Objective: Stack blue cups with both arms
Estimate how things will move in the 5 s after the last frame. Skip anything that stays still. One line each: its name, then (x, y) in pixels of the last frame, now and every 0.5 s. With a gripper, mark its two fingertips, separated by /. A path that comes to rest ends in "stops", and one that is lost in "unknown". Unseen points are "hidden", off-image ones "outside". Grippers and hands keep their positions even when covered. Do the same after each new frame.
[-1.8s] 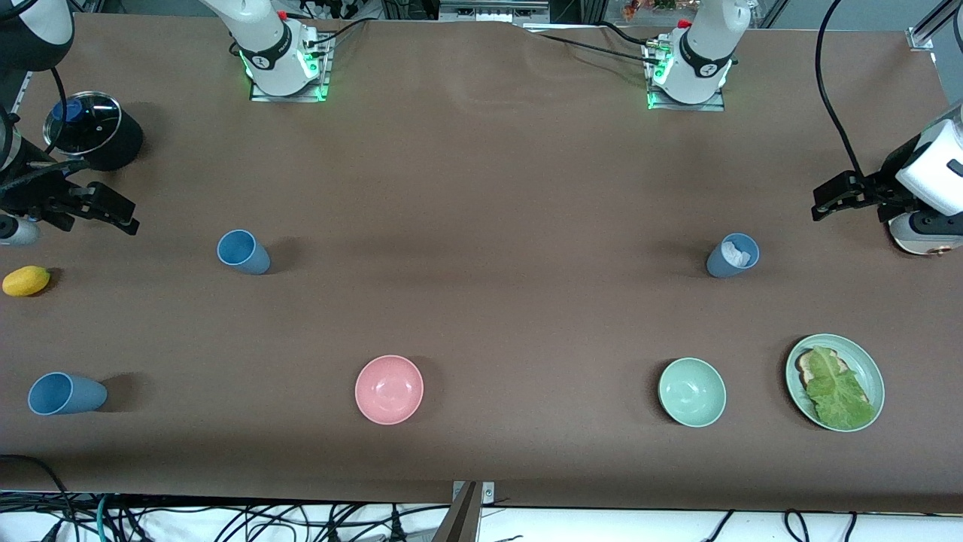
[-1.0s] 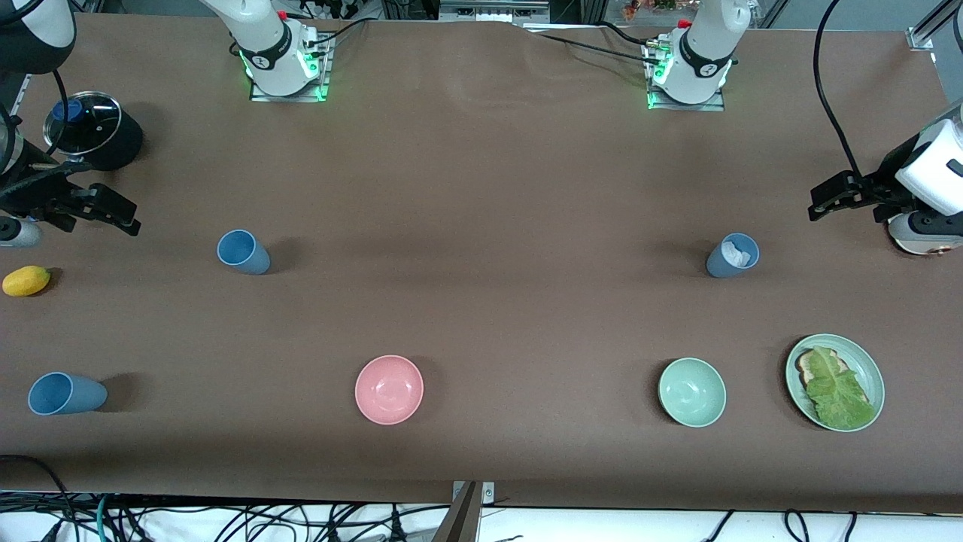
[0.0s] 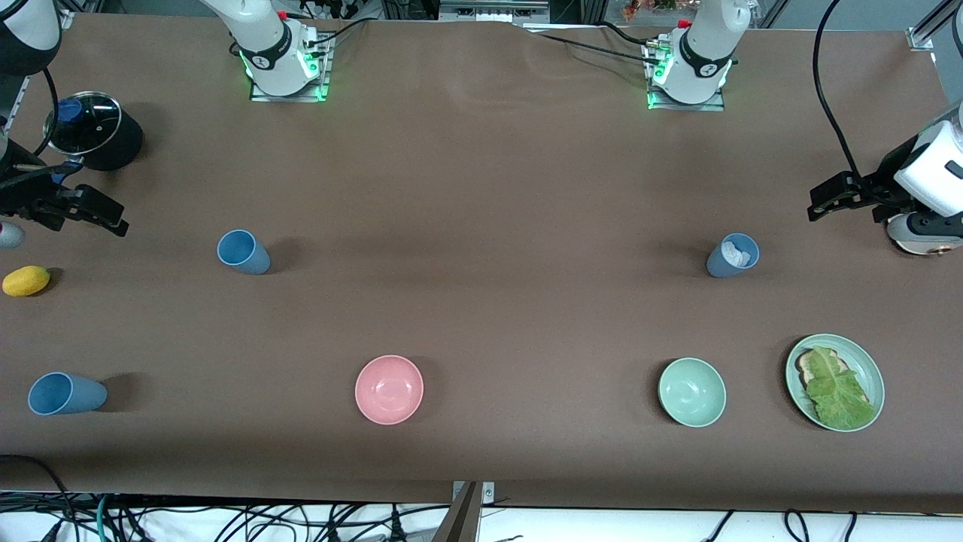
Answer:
robot's left gripper: (812, 215)/(872, 216) (808, 215)/(868, 218) (807, 218)/(867, 220) (808, 219)/(868, 221) (806, 219)/(866, 221) (806, 219)/(866, 221) (806, 219)/(866, 221) (805, 219)/(866, 221) (801, 218)/(861, 221) (751, 238)/(801, 243) (684, 248)/(730, 259)
robot's right gripper: (63, 226)/(122, 231) (64, 227)/(123, 233) (63, 230)/(121, 236) (63, 231)/(122, 236) (124, 247)/(176, 250) (155, 255)/(203, 255) (175, 255)/(218, 255) (188, 250)/(229, 251) stops

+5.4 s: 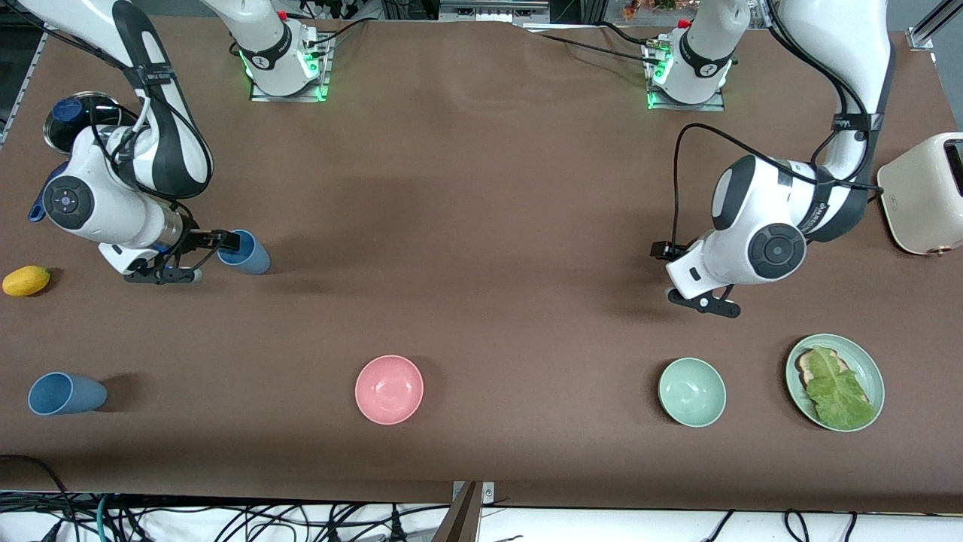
robot's left gripper: (660, 255)/(703, 266) (661, 245)/(703, 255) (710, 245)/(752, 249) (709, 244)/(750, 243) (696, 245)/(737, 244) (694, 248)/(728, 247) (709, 249)/(712, 249) (694, 253)/(695, 253) (565, 230)/(566, 230) (516, 234)/(517, 234) (513, 242)/(533, 236)
robot's right gripper: (195, 246)/(234, 246) (199, 245)/(235, 245) (203, 245)/(234, 245) (206, 245)/(233, 245) (207, 245)/(231, 245) (210, 245)/(230, 245) (213, 245)/(228, 245) (215, 245)/(226, 245) (219, 245)/(222, 245) (219, 245)/(221, 245) (206, 251)/(208, 251)

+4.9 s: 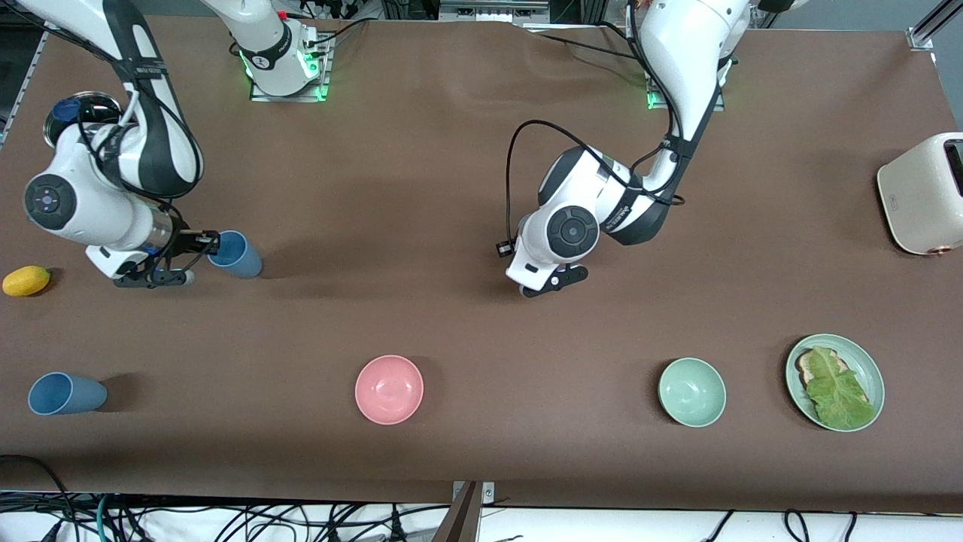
empty blue cup: (233, 254) (235, 257) (331, 238) (433, 204) (517, 180) (536, 196) (545, 208) (542, 215) (540, 223) stops
robot's left gripper: (513, 243)/(526, 239) (551, 240)/(595, 227) (662, 267)/(712, 263) (748, 282)/(798, 280) (744, 285)/(793, 283) (745, 285)/(795, 283) (776, 274)/(828, 270) (783, 251)/(838, 248) (794, 225)/(851, 226) (811, 206)/(871, 208) (817, 214)/(877, 216)
robot's right gripper: (211, 250)/(213, 250) (201, 255)/(204, 254) (305, 233)/(308, 233) (437, 167)/(440, 168) (503, 158)/(505, 159) (519, 175)/(521, 176) (529, 187)/(531, 188) (523, 196)/(525, 197) (507, 196)/(525, 208) (329, 234)/(378, 253) (191, 256)/(241, 268)

